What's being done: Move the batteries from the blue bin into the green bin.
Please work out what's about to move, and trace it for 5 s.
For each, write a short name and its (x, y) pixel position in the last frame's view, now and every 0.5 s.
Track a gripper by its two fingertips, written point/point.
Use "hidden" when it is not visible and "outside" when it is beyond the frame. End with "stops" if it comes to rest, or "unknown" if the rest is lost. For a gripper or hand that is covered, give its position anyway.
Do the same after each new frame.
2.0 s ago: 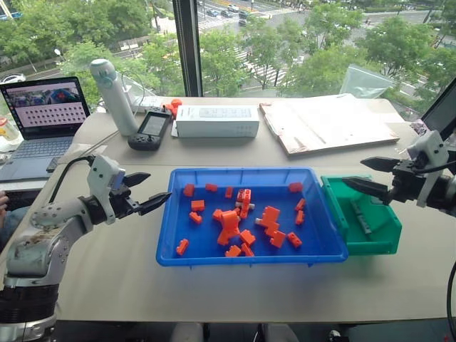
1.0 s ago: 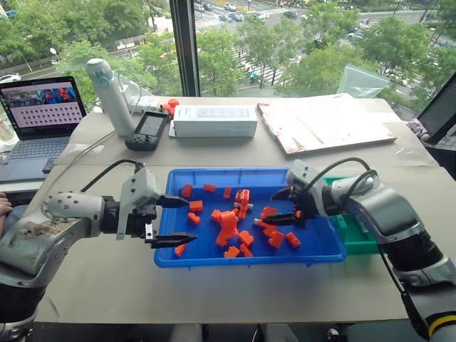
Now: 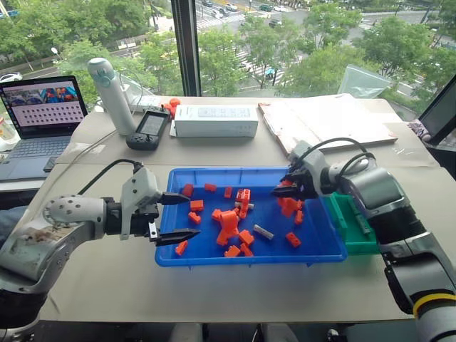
grey battery: (264, 232) (265, 229) (267, 225) (279, 206) (368, 195) hidden hidden hidden hidden hidden hidden
orange stepped block assembly: (289, 199) (286, 200) (284, 202) (283, 203) (278, 203) (272, 202) hidden hidden hidden (276, 203) hidden
orange T-shaped block: (228, 226) (229, 226) (231, 225) (232, 225) (227, 226) (222, 227) (229, 224) (246, 224) (263, 223) (277, 223) (276, 223)
left gripper: (190, 199)/(200, 231) (195, 196)/(205, 229) (200, 192)/(209, 227) (207, 187)/(215, 222) (226, 185)/(231, 220) (202, 193)/(207, 227) (172, 209)/(180, 244) (176, 210)/(184, 244) (179, 210)/(187, 244) (181, 212)/(189, 245) (180, 214)/(187, 247)
right gripper: (280, 180)/(271, 192) (274, 193)/(267, 204) (269, 207)/(264, 216) (277, 199)/(273, 208) (368, 189)/(361, 197) (331, 157)/(315, 185) (222, 198)/(217, 228) (228, 196)/(224, 227) (235, 195)/(232, 227) (233, 199)/(234, 230) (228, 212)/(228, 231)

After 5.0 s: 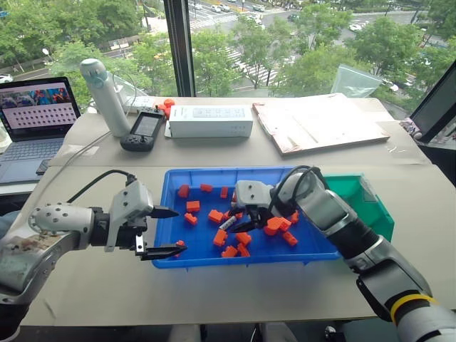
grey battery: (227, 223) (228, 226) (313, 165) (352, 225) (351, 229) hidden (351, 229) (347, 227) hidden hidden hidden
grey battery: (240, 205) hidden (249, 207) (239, 206) (242, 207) (243, 205) (243, 204) (240, 204) (240, 204) (265, 195) (298, 186)
orange stepped block assembly: hidden hidden (284, 204) (275, 202) (279, 203) (280, 203) (280, 203) (277, 202) hidden hidden hidden
orange long block assembly: (241, 203) hidden (250, 204) (241, 204) (244, 204) (244, 203) (257, 193) (289, 194) hidden hidden hidden
orange square brick: (237, 195) hidden (245, 197) (236, 196) (239, 197) (239, 195) (247, 193) (244, 192) stops
small orange brick: (243, 238) (247, 237) (254, 238) (247, 237) stops
left gripper: (180, 214)/(187, 247) (178, 212)/(187, 247) (197, 180)/(208, 213) (228, 175)/(233, 210) (194, 194)/(199, 227) (182, 202)/(190, 236) (186, 203)/(194, 237) (188, 199)/(195, 232) (187, 203)/(195, 237) (198, 192)/(206, 225) (214, 178)/(223, 210)
right gripper: (228, 212)/(228, 231) (226, 221)/(223, 231) (310, 160)/(306, 169) (358, 207)/(351, 218) (262, 170)/(258, 191) (247, 185)/(239, 202) (260, 179)/(255, 192) (293, 170)/(284, 190) (245, 199)/(240, 221) (269, 190)/(264, 207) (302, 182)/(297, 195)

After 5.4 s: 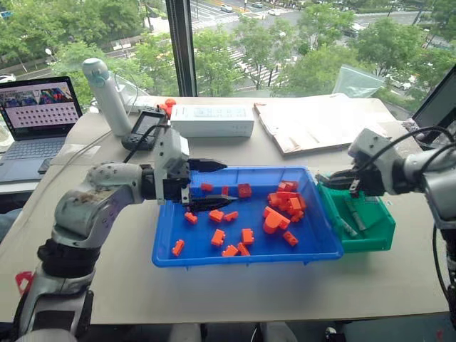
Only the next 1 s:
left gripper: (227, 166)/(237, 198) (225, 164)/(236, 194) (213, 165)/(226, 192)
right gripper: (328, 176)/(323, 185) (364, 177)/(353, 190) (377, 154)/(361, 170)

